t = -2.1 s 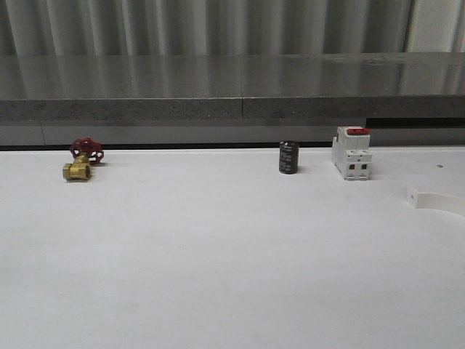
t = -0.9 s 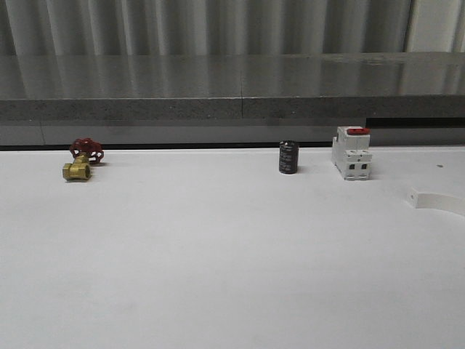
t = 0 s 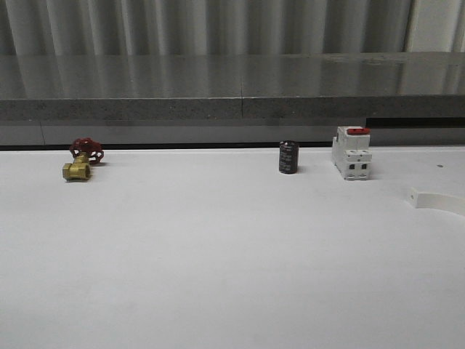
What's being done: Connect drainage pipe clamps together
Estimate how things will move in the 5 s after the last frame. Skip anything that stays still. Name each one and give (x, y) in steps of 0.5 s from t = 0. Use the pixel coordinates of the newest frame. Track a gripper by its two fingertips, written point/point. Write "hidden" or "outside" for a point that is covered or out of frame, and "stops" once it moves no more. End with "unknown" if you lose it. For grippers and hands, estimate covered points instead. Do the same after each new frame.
white half-ring pipe clamp: hidden hidden hidden hidden hidden (24, 147) (132, 160) (178, 198) (183, 218) stops
robot's left gripper: outside outside outside outside outside outside (112, 163)/(125, 162) (159, 203)/(172, 202) (153, 222)/(170, 222) (135, 197)/(186, 199) (37, 101)/(92, 101)

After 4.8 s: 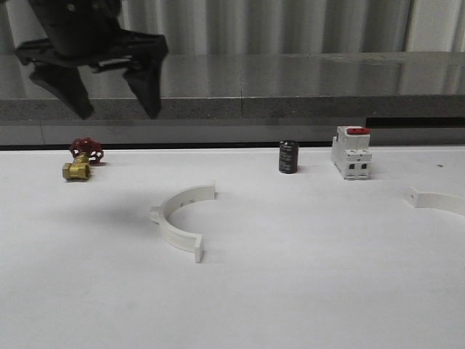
robot's left gripper: (100, 116)/(151, 116) outside outside outside outside stops

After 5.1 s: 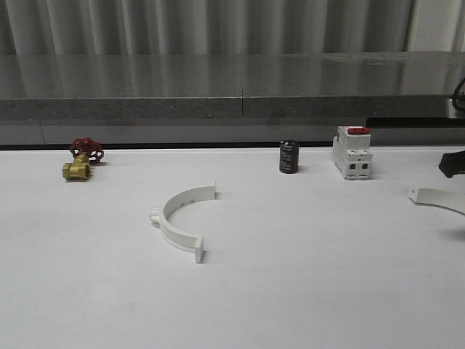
white half-ring pipe clamp: (456, 211) (364, 169) (321, 181) (282, 192) (261, 202) (247, 215) (237, 218) (233, 217) stops
robot's right gripper: outside (382, 176)/(399, 178) (340, 180)/(358, 182) (289, 194)/(306, 196) (277, 199)/(293, 201) (262, 213)/(278, 215) (254, 222)/(271, 224) (249, 222)/(267, 225) (233, 216)/(268, 223) (252, 130)/(290, 131) (423, 69)/outside

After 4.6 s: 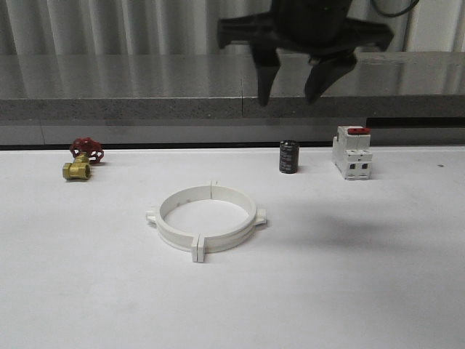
robot's right gripper: (264, 103)/(303, 104) outside outside outside outside outside outside outside outside stops

